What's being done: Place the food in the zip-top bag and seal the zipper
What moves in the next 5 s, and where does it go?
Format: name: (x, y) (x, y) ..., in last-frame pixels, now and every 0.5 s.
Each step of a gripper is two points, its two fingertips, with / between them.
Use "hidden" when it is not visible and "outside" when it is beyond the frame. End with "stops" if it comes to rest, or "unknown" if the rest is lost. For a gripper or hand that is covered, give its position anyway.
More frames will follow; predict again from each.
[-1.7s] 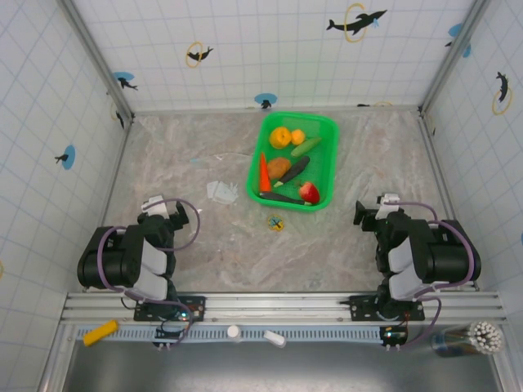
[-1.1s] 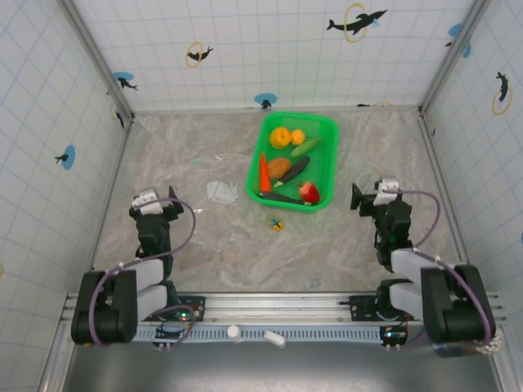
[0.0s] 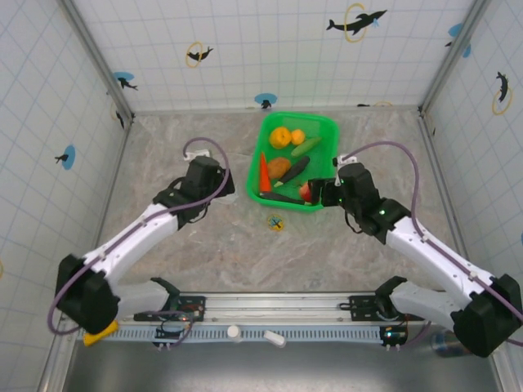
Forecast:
green plastic basket: (293, 162) (296, 162) (310, 162) (325, 161) (311, 159) (322, 162) (331, 159) (336, 157) stops
clear zip-top bag: (222, 198) (222, 198) (222, 198) (222, 198) (222, 198) (222, 198) (222, 198) (222, 198) (227, 194) (239, 183) (243, 181)
brown potato: (279, 167) (281, 168) (295, 171) (311, 172) (302, 175) (309, 171) (317, 168) (322, 166) stops
yellow bell pepper: (280, 137) (281, 138) (286, 142) (293, 145) (284, 148) (303, 146) (308, 144) stops
small yellow pear: (297, 136) (298, 137) (302, 138) (306, 138) (297, 135) (312, 135) (319, 133) stops
green cucumber: (306, 146) (307, 146) (312, 146) (317, 144) (311, 140) (320, 148) (326, 145) stops
short dark eggplant: (293, 171) (295, 172) (309, 172) (324, 170) (316, 163) (324, 167) (331, 164) (336, 163) stops
long dark eggplant: (283, 198) (287, 199) (310, 200) (333, 198) (324, 195) (333, 197) (343, 192) (349, 189) stops
orange carrot: (264, 174) (267, 175) (284, 182) (301, 185) (293, 189) (300, 185) (311, 183) (317, 182) stops
red apple: (309, 193) (312, 192) (325, 191) hidden (339, 177) (342, 176) (351, 173) (357, 171) stops
robot's left gripper: (200, 179)/(228, 174) (235, 178)/(251, 171) (284, 191)/(297, 187) (263, 189)/(283, 185) (192, 185)/(214, 173) (176, 188)/(201, 177) (175, 188)/(201, 178) (174, 187)/(200, 177) (175, 185)/(200, 174) (183, 157)/(200, 138) (189, 153)/(202, 133)
robot's right gripper: (310, 181)/(340, 180) (299, 181)/(329, 176) (309, 183)/(339, 180) (305, 179)/(336, 175) (244, 182)/(265, 179) (249, 174)/(269, 173) (250, 173)/(268, 173) (243, 170)/(256, 173) (249, 174)/(249, 174) (234, 147)/(235, 147) (235, 199)/(235, 199)

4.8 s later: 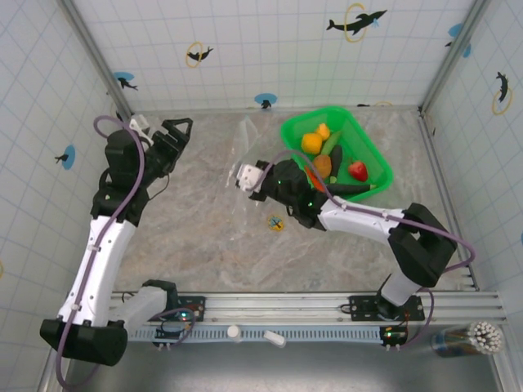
clear zip-top bag: (246, 176) (239, 188) (228, 146) (242, 189) (246, 187) (249, 182) (252, 182) (255, 182) (253, 178) (233, 154) (210, 141)
robot's left gripper: (180, 144)/(191, 121) (193, 168)/(209, 151) (170, 158)/(187, 136) (170, 175)/(187, 154) (182, 188)/(197, 170) (197, 214)/(203, 197) (205, 211)/(207, 199) (216, 226)/(216, 211) (223, 214)/(222, 208) (196, 149)/(197, 149) (234, 125)/(235, 125)
robot's right gripper: (237, 169)/(238, 168) (242, 218)/(242, 217) (220, 136)/(220, 136) (243, 229)/(243, 228) (245, 207)/(245, 207) (251, 198)/(251, 198) (256, 188)/(256, 188) (253, 182)/(254, 182) (250, 186)/(251, 186) (248, 194)/(260, 173) (278, 174)/(297, 161)

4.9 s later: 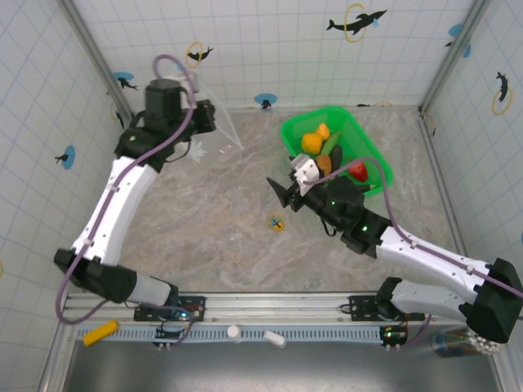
clear zip-top bag: (205, 131) (229, 185) (236, 190) (241, 193) (244, 193) (244, 193) (240, 190) (232, 184) (227, 189) (226, 196) (227, 193)
long dark eggplant: (349, 189) hidden hidden (349, 189) (349, 189) (349, 189) (349, 189) hidden hidden hidden (340, 195)
robot's left gripper: (214, 110)/(214, 110) (258, 179)/(258, 179) (268, 191)/(268, 191) (266, 195)/(266, 195) (261, 193)/(269, 194) (266, 192)/(271, 192) (258, 186)/(258, 186) (235, 161)/(235, 161) (238, 181)/(238, 181) (246, 184)/(246, 184) (243, 180)/(243, 180)
robot's right gripper: (269, 178)/(289, 160) (299, 171)/(313, 171) (275, 191)/(286, 195) (276, 192)/(276, 192) (275, 192)/(275, 192) (271, 194)/(271, 194) (276, 194)/(276, 194) (276, 182)/(279, 182) (264, 184)/(281, 184) (309, 165)/(325, 168) (315, 193)/(317, 193)

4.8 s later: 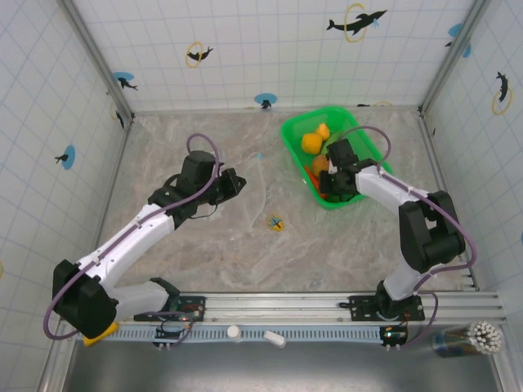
green plastic basket: (336, 157) (322, 169) (316, 177) stops
clear zip-top bag: (228, 194) (225, 192) (221, 190) (222, 190) (222, 190) (223, 190) (226, 185) stops
brown potato: (322, 166) (309, 175) (304, 183) (301, 182) (298, 175) (295, 169) (266, 165) (252, 183) (220, 197) (202, 202) (200, 203)
yellow bell pepper: (311, 143) (306, 150) (302, 157) stops
small yellow pear: (323, 131) (321, 142) (318, 149) (318, 149) (318, 149) (318, 149) (318, 149) (318, 149) (318, 149) hidden hidden
green cucumber: (330, 144) (329, 153) (323, 163) hidden hidden hidden (323, 163) (323, 163) hidden (323, 163) (323, 163)
short dark eggplant: hidden (328, 174) (321, 182) stops
long dark eggplant: (349, 189) (327, 204) (321, 211) (321, 211) (321, 211) (321, 211) (321, 211) hidden (321, 211) stops
orange carrot: (317, 182) (298, 190) (290, 198) stops
robot's left gripper: (244, 182)/(245, 182) (240, 179)/(240, 179) (238, 179)/(238, 179) (237, 180)/(237, 180) (237, 180)/(237, 180) (239, 180)/(239, 180) (243, 171)/(243, 171) (240, 163)/(240, 163) (237, 161)/(237, 160) (236, 171)/(236, 171) (238, 172)/(238, 172)
robot's right gripper: (324, 187)/(325, 187) (295, 207)/(299, 207) (292, 186)/(316, 188) (291, 173)/(313, 179) (295, 177)/(310, 183) (295, 161)/(308, 165) (254, 157)/(265, 156) (248, 167)/(265, 164) (248, 167)/(266, 162) (285, 145)/(308, 143) (289, 156)/(310, 150)

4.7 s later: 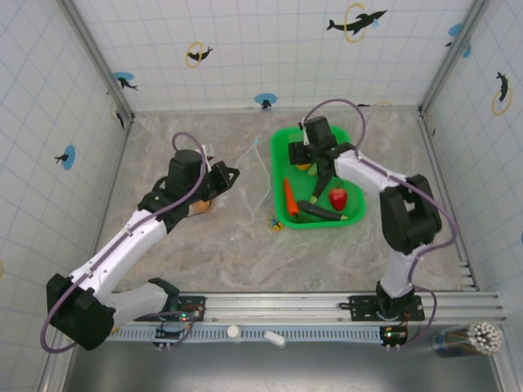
clear zip-top bag: (229, 183) (228, 183) (229, 183) (231, 185) (234, 184) (237, 176) (235, 174) (233, 173) stops
brown potato: (200, 203) (199, 203) (199, 203) (202, 202) (206, 201) (211, 198) (207, 191) stops
yellow bell pepper: (302, 158) (302, 158) (299, 159) (287, 160) (275, 163) (257, 177) (225, 189) stops
robot's left gripper: (238, 172)/(238, 172) (237, 172)/(237, 172) (235, 172)/(235, 172) (238, 178)/(239, 178) (250, 172)/(250, 172) (253, 155)/(253, 155) (251, 157)/(251, 157) (233, 146)/(233, 146) (238, 154)/(238, 154) (240, 159)/(240, 159) (239, 159)/(240, 159)
robot's right gripper: (289, 150)/(312, 147) (289, 162)/(310, 155) (292, 164)/(308, 158) (293, 160)/(311, 154) (267, 175)/(282, 168) (260, 188)/(280, 179) (259, 185)/(279, 173) (297, 156)/(318, 155) (317, 163)/(335, 167) (317, 175)/(333, 179) (320, 178)/(331, 181)

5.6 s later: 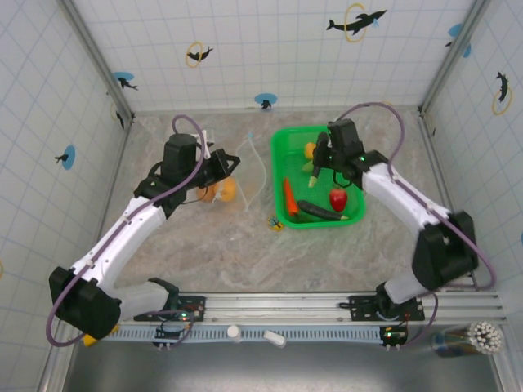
brown potato: (206, 191) (212, 192) (219, 194) stops
yellow bell pepper: (225, 189) (230, 188) (236, 186) stops
short dark eggplant: (319, 158) (266, 147) (258, 157) (240, 188) (233, 200) stops
red apple: (337, 198) hidden (337, 198) (337, 198) (337, 198) (337, 198) (337, 199) (336, 194) (332, 186) (329, 177) (300, 160)
robot's left gripper: (238, 160)/(238, 160) (243, 152)/(243, 152) (243, 147)/(243, 147) (243, 147)/(243, 147) (241, 146)/(241, 146) (238, 157)/(238, 157) (234, 157)/(234, 157) (234, 157)/(234, 157) (234, 157)/(234, 157) (234, 157)/(234, 157) (239, 155)/(239, 155)
robot's right gripper: (314, 152)/(324, 154) (261, 145)/(269, 139) (253, 155)/(261, 149) (243, 164)/(259, 155) (247, 163)/(262, 154) (300, 152)/(320, 150) (326, 185)/(347, 186) (327, 189)/(346, 190) (325, 194)/(341, 196) (323, 179)/(340, 181) (294, 156)/(308, 155)

